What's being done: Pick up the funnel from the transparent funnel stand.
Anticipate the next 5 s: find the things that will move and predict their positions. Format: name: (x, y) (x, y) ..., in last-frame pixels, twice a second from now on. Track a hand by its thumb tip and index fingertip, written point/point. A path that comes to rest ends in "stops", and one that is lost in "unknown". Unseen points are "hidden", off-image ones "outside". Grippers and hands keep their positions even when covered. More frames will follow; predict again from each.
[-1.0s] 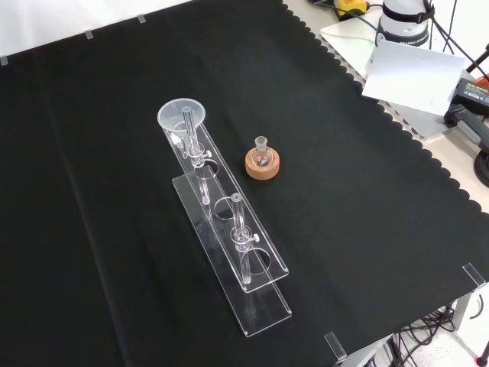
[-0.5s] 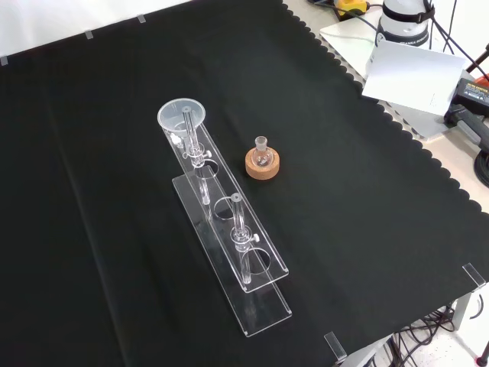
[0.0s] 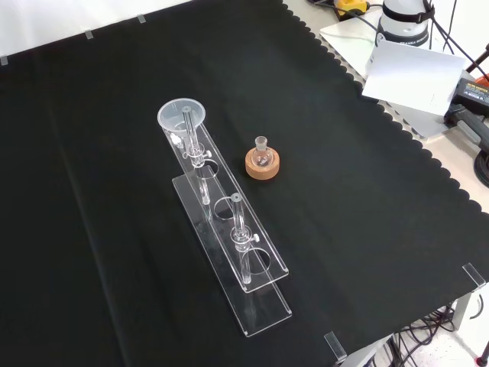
five-fingered robot hand: outside outside outside (219, 15)/(157, 1) (219, 51)/(154, 42) (225, 65)/(154, 58) (226, 80)/(154, 79) (226, 97)/(154, 103) (225, 114)/(154, 128) (223, 116)/(153, 132) (218, 117)/(151, 133)

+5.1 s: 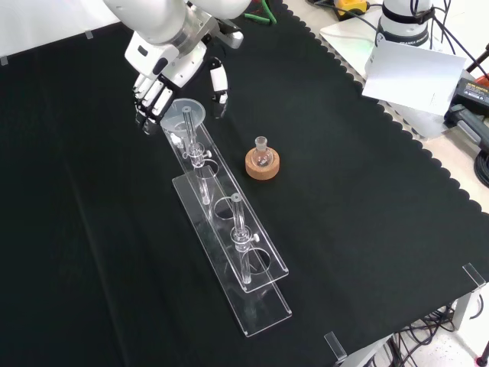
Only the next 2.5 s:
translucent plastic funnel: (181, 118) (181, 118) (181, 118) (181, 118) (183, 113) (186, 87)
five-fingered robot hand: (216, 117)/(151, 133) (214, 118)/(149, 134) (212, 120)/(149, 136) (209, 124)/(151, 139) (208, 121)/(154, 133) (209, 99)/(154, 103)

